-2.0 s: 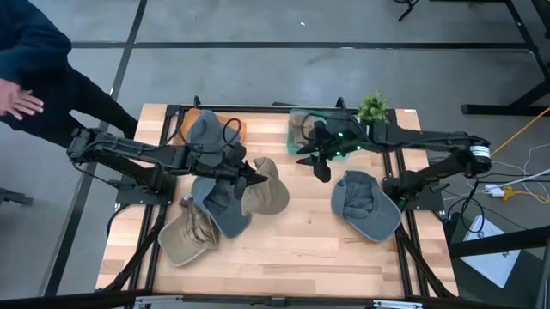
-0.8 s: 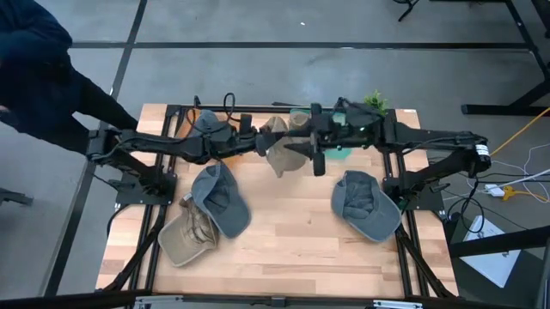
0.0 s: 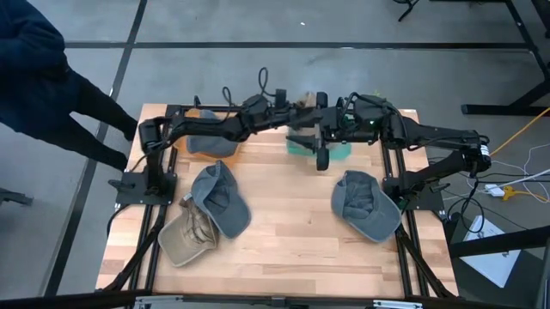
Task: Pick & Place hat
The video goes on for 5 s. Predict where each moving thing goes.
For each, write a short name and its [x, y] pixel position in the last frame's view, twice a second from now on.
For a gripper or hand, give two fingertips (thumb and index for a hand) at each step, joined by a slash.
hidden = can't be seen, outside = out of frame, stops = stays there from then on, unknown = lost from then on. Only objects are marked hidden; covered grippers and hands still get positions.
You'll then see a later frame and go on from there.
tan cap: [308, 116] [313, 127] stops
hand on the left: outside outside outside outside outside [15, 7]/[16, 17] [19, 22]/[12, 52] [9, 42]/[5, 68] [5, 49]/[6, 66] [8, 45]/[12, 61] outside
robot's left gripper: [318, 108]/[318, 109] [328, 112]/[328, 112] [331, 113]/[332, 113] [318, 123]/[319, 123] [308, 126]/[311, 126] [309, 123]/[313, 123] [307, 107]/[311, 108] [287, 126]/[290, 131] [264, 161]/[266, 166] [241, 193]/[240, 201] [209, 209]/[206, 217]
robot's right gripper: [286, 135]/[287, 124] [289, 122]/[291, 111] [291, 117]/[294, 107] [288, 120]/[290, 110] [286, 123]/[288, 114] [287, 132]/[288, 123] [288, 131]/[289, 122] [286, 131]/[288, 123] [290, 150]/[289, 142] [292, 169]/[291, 161] [297, 189]/[295, 181]

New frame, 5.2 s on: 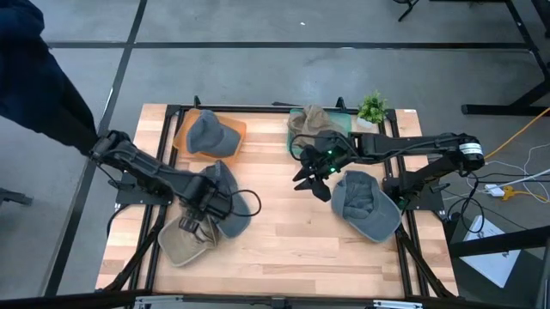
blue cap: [221, 200] [221, 200] [221, 199] [222, 199] [233, 196] [245, 193] [256, 190] [255, 186] [254, 182] [255, 156] [253, 136]
tan cap: [188, 233] [188, 233] [188, 233] [188, 233] [192, 240] [195, 247] [198, 253] stops
hand on the left: outside outside outside outside outside outside outside outside [15, 27]/[19, 48] [25, 119]/[35, 131] [22, 211]/[33, 222]
hand on the right: outside outside outside outside outside outside outside outside outside [19, 109]/[23, 124] [11, 146]/[11, 161]
robot's left gripper: [204, 202]/[200, 211] [206, 205]/[202, 213] [206, 207]/[204, 212] [205, 210]/[204, 212] [226, 204]/[226, 204] [246, 185]/[246, 185] [249, 186]/[249, 186] [241, 184]/[242, 184] [243, 167]/[245, 171] [236, 147]/[240, 153] [225, 145]/[231, 152]
robot's right gripper: [295, 189]/[294, 181] [294, 188]/[293, 181] [294, 188]/[293, 180] [294, 188]/[293, 180] [292, 187]/[291, 178] [281, 173]/[280, 164] [275, 183]/[274, 168] [277, 179]/[277, 178] [277, 175]/[277, 174] [277, 149]/[278, 148] [276, 130]/[277, 129]

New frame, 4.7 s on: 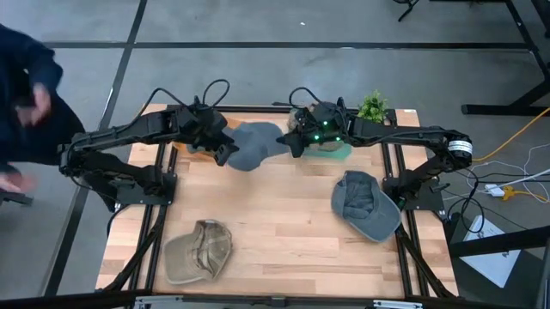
blue cap: [255, 145] [252, 130] [248, 129] [249, 131] [251, 133] [250, 123] [248, 122] [248, 124] [250, 124] [250, 125] [246, 127]
hand on the left: [19, 175]/[33, 185] [24, 235]/[33, 247] outside outside outside outside outside outside outside [7, 39]/[17, 55] [13, 20]/[25, 33]
hand on the right: [19, 109]/[23, 124] [6, 170]/[3, 185] outside outside outside outside [8, 77]/[6, 105] [40, 76]/[40, 102] [64, 71]/[59, 97] [58, 35]/[38, 59] [40, 7]/[30, 23]
robot's left gripper: [234, 143]/[239, 149] [214, 141]/[221, 147] [211, 134]/[219, 139] [223, 141]/[230, 143] [209, 140]/[215, 141] [215, 138]/[222, 139] [223, 135]/[227, 135] [222, 131]/[226, 132] [231, 135]/[233, 135] [232, 133]/[233, 133] [226, 131]/[226, 131]
robot's right gripper: [277, 140]/[277, 140] [276, 128]/[276, 128] [274, 125]/[275, 125] [273, 125]/[274, 124] [274, 126]/[274, 125] [275, 113]/[276, 113] [275, 113]/[275, 113] [275, 114]/[275, 114] [275, 114]/[275, 114] [275, 116]/[275, 116] [274, 122]/[275, 121]

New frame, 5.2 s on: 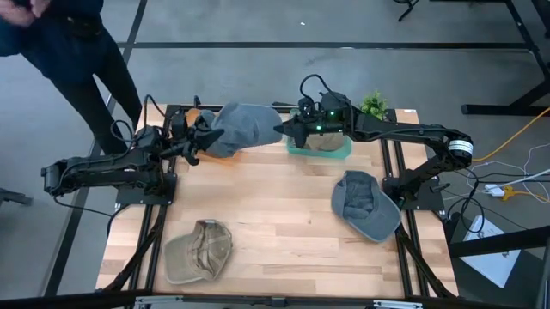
blue cap: [244, 128] [234, 139] [235, 141] [247, 141] [247, 144] [248, 141] [246, 140] [248, 143] [254, 145] [261, 147] [263, 149]
hand on the left: [17, 7]/[31, 19] [9, 21]/[21, 23] outside outside outside outside outside outside outside outside outside
hand on the right: [34, 3]/[37, 15] [31, 9]/[27, 21] [33, 4]/[26, 11] [12, 12]/[10, 21] outside outside outside outside outside outside outside
robot's left gripper: [224, 130]/[224, 130] [226, 129]/[226, 129] [231, 127]/[231, 127] [245, 128]/[245, 128] [248, 132]/[248, 132] [246, 125]/[246, 125] [247, 124]/[247, 124] [246, 130]/[246, 130] [242, 138]/[243, 138] [251, 141]/[253, 140] [260, 146]/[263, 145]
robot's right gripper: [274, 127]/[275, 126] [283, 143]/[284, 133] [269, 145]/[270, 132] [253, 148]/[254, 135] [252, 143]/[254, 131] [247, 144]/[249, 131] [246, 139]/[247, 133] [254, 141]/[254, 141] [262, 133]/[262, 133] [266, 136]/[267, 136] [267, 138]/[267, 137]

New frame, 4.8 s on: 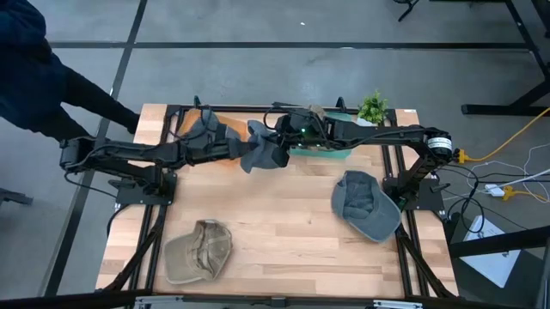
blue cap: [263, 148] [264, 151] [265, 154] [263, 163] [243, 167] [234, 153] [223, 140] [217, 135] [216, 133] [217, 134] [211, 130]
robot's left gripper: [256, 145]/[259, 144] [262, 147]/[266, 147] [264, 147]/[264, 146] [259, 153]/[259, 153] [244, 156]/[244, 156] [234, 142]/[234, 142] [224, 131]/[224, 131] [217, 132]/[217, 132] [209, 122]/[209, 122] [208, 130]/[208, 130] [206, 121]/[206, 121]
robot's right gripper: [267, 137]/[267, 137] [266, 139]/[266, 139] [265, 143]/[265, 142] [265, 149]/[265, 149] [269, 163]/[268, 156] [268, 162]/[268, 155] [267, 158]/[268, 151] [266, 152]/[268, 145] [266, 152]/[267, 145] [266, 152]/[267, 144] [264, 146]/[265, 138]

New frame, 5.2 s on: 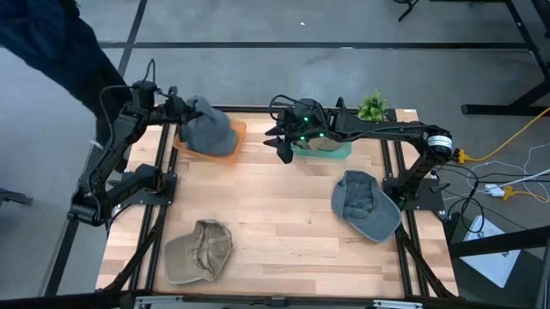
robot's left gripper: [204, 113]/[204, 113] [205, 118]/[205, 119] [207, 126]/[207, 126] [200, 122]/[200, 122] [202, 124]/[202, 124] [199, 130]/[199, 130] [199, 128]/[200, 129] [197, 121]/[201, 125] [204, 103]/[208, 107] [218, 145]/[217, 149] [209, 194]/[210, 198]
robot's right gripper: [264, 142]/[266, 134] [266, 135]/[269, 127] [266, 134]/[269, 127] [266, 134]/[269, 126] [267, 133]/[269, 125] [267, 133]/[269, 125] [267, 134]/[270, 126] [268, 135]/[271, 127] [268, 135]/[271, 127] [265, 152]/[266, 144] [277, 183]/[276, 174]

